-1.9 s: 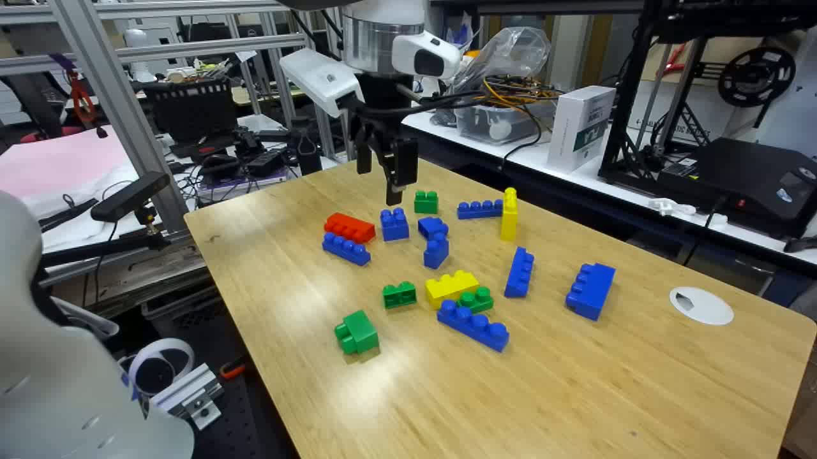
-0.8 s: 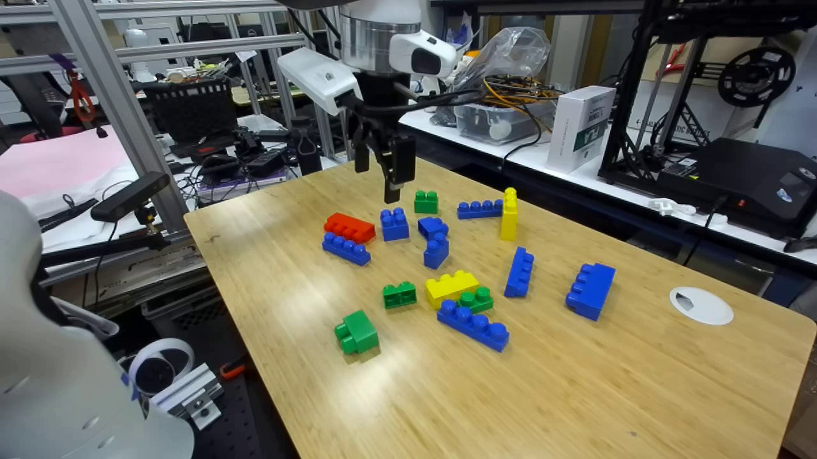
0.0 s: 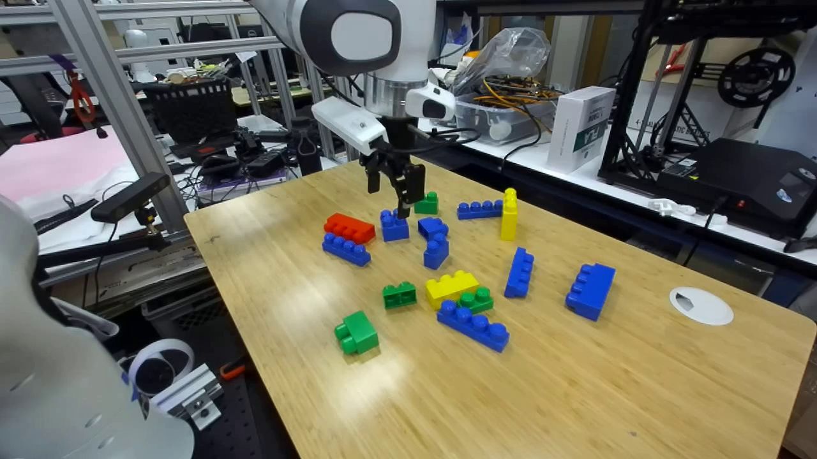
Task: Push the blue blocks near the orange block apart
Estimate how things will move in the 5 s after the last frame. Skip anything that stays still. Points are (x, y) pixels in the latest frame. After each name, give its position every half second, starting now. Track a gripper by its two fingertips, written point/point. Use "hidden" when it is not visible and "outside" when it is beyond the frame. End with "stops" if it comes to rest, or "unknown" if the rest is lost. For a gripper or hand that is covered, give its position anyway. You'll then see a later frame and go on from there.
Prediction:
blue square four-stud block: (394, 226) (394, 226) (394, 226) (394, 226) (393, 225) (386, 221) (378, 217) stops
gripper: (403, 216)/(375, 193) (408, 215)/(390, 202) (403, 220)/(400, 218) (405, 231)/(404, 231) (404, 233)/(404, 233) (395, 220)/(395, 219) (385, 215)/(385, 215) (381, 211)/(381, 211) (405, 199)/(394, 192) (418, 210)/(397, 194) (428, 222)/(408, 204)

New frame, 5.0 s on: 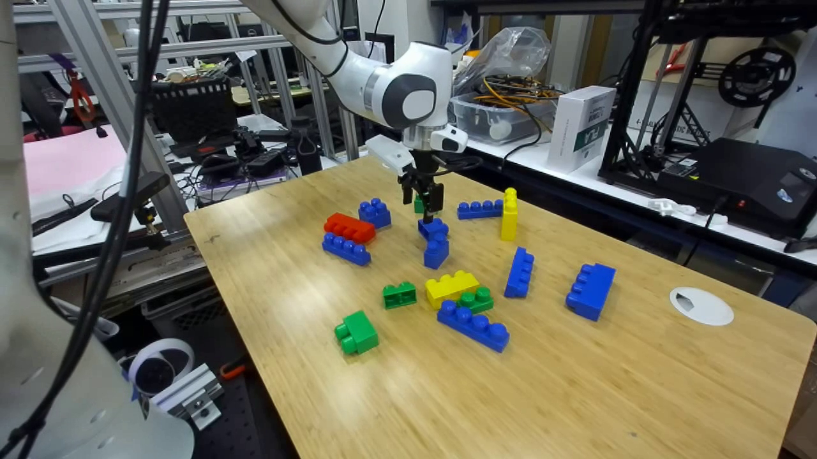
gripper: (428, 222)/(408, 204) (444, 226)/(428, 207) (441, 235)/(428, 217) (441, 236)/(427, 218) (438, 235)/(422, 219) (438, 235)/(421, 220) (441, 235)/(422, 219) (440, 232)/(419, 217) (439, 231)/(421, 215) (442, 235)/(425, 219) (440, 233)/(428, 221)

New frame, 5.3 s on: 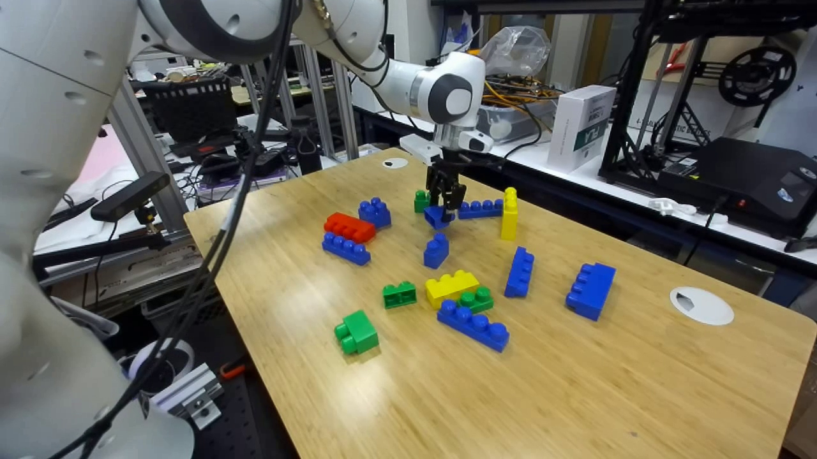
small blue two-stud block: (439, 217) (431, 186) (428, 189) (427, 201) (426, 213) (422, 223) (427, 232) (437, 239) (446, 246) (452, 249) (457, 251)
small blue two-stud block: (437, 251) (437, 251) (437, 251) (437, 251) (437, 251) (437, 251) (442, 253) (451, 256) (459, 259) (468, 260) (472, 262)
gripper: (446, 221)/(434, 210) (441, 182)/(429, 176) (432, 199)/(425, 192) (429, 210)/(427, 200) (424, 217)/(424, 205) (414, 227)/(417, 215) (423, 235)/(427, 223) (438, 246)/(444, 233) (441, 248)/(447, 236) (448, 252)/(453, 240) (451, 254)/(456, 241)

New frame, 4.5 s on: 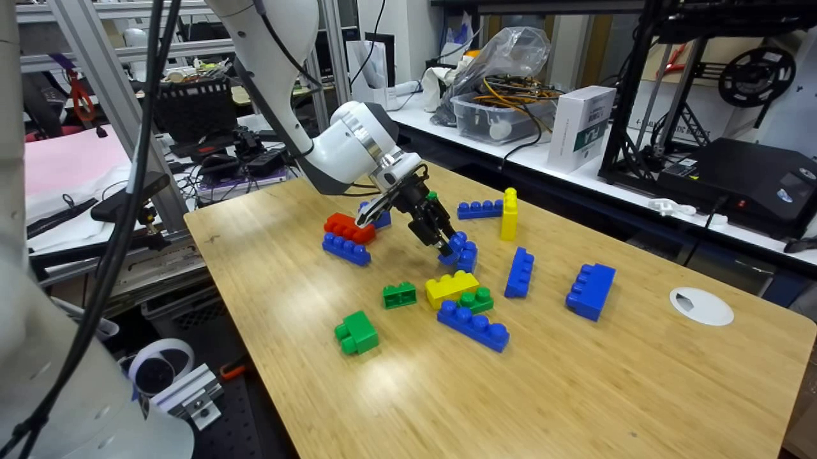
small blue two-stud block: (452, 249) (457, 251) (462, 253) (468, 255) (473, 258) stops
small blue two-stud block: (467, 260) (472, 262) (477, 264) (482, 265) (487, 267) stops
gripper: (448, 252)/(453, 240) (450, 254)/(456, 241) (453, 256)/(459, 243) (462, 260)/(467, 247) (469, 262)/(473, 249) (472, 267)/(478, 252) (469, 269)/(477, 250) (463, 257)/(471, 239) (439, 228)/(447, 209) (423, 229)/(424, 208) (393, 244)/(387, 222)

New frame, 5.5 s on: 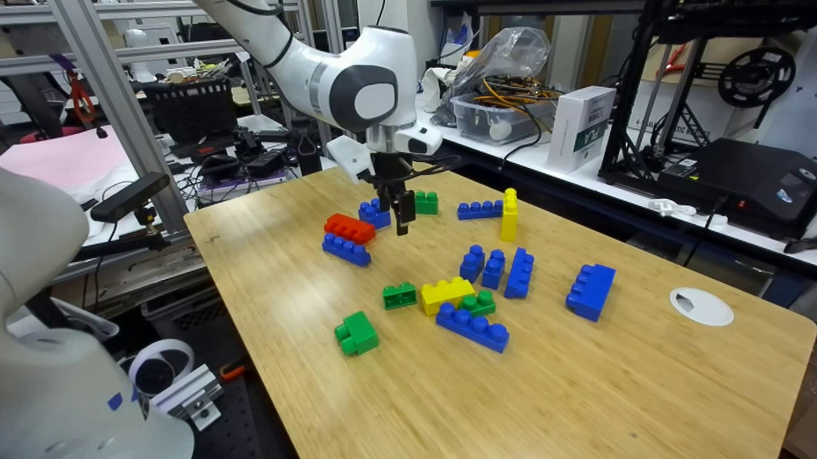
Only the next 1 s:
gripper: (402, 232)/(385, 211) (431, 223)/(399, 200) (428, 221)/(392, 200)

